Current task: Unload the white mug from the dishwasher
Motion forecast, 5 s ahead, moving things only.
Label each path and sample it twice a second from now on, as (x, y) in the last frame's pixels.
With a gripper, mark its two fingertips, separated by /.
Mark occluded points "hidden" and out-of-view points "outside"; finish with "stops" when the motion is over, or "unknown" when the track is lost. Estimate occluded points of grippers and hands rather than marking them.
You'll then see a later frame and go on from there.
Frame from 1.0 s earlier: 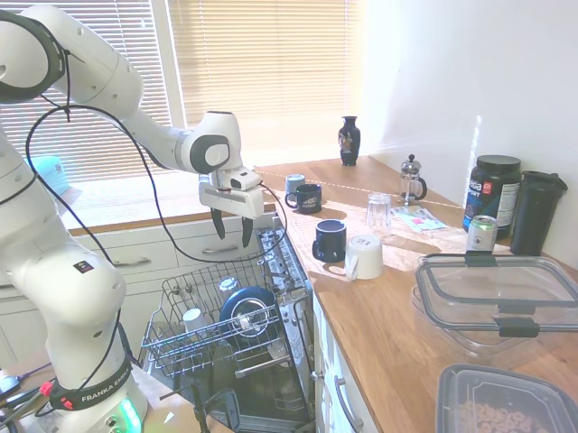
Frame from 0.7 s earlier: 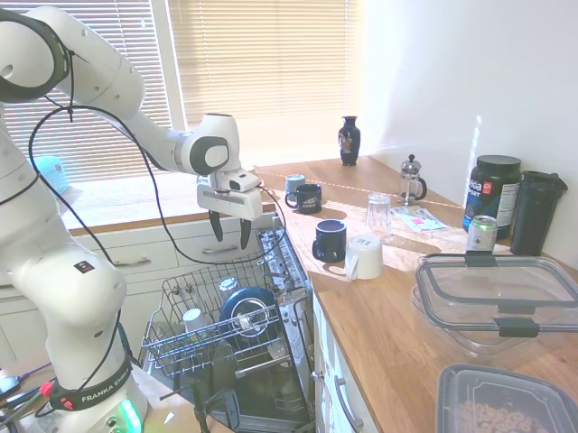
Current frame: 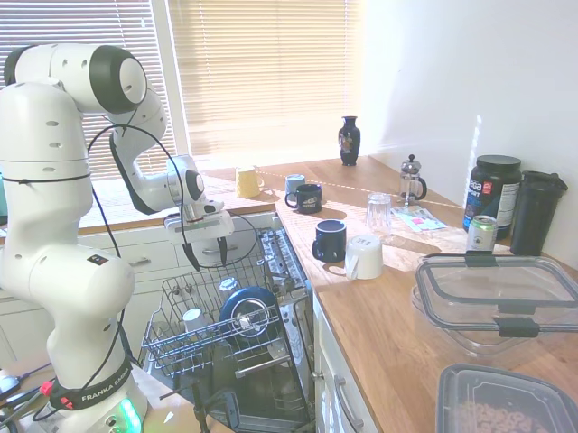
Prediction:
white mug: (195, 324) (195, 324) (195, 324) (195, 324) (195, 324) (195, 324) (195, 324) (196, 324) (194, 317) (193, 289) (207, 237)
gripper: (225, 263)/(201, 267) (213, 282)/(189, 289) (206, 288)/(182, 295) (205, 303)/(181, 311) (206, 319)/(182, 328) (209, 322)/(185, 330) (203, 322)/(190, 327) (200, 322)/(196, 323) (199, 318)/(198, 318) (196, 287)/(195, 287) (213, 232)/(213, 232)

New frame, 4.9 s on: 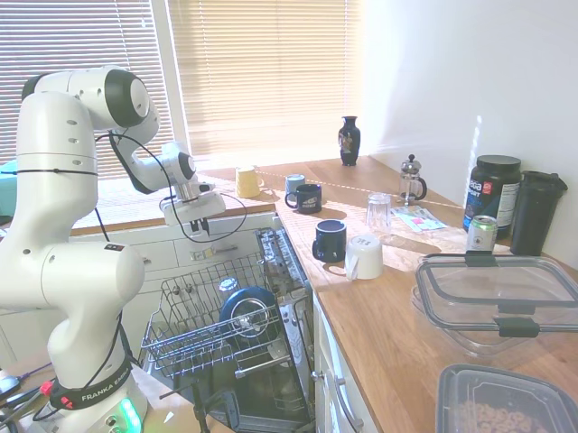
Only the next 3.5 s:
white mug: (201, 245) (233, 204) (266, 201) (289, 206) (300, 213) (307, 217) (312, 219) (313, 219)
gripper: (207, 243)/(207, 243) (241, 201)/(241, 201) (275, 197)/(275, 197) (299, 202)/(298, 202) (308, 211)/(308, 211) (312, 214)/(311, 214) (319, 215)/(319, 215) (325, 202)/(317, 202)

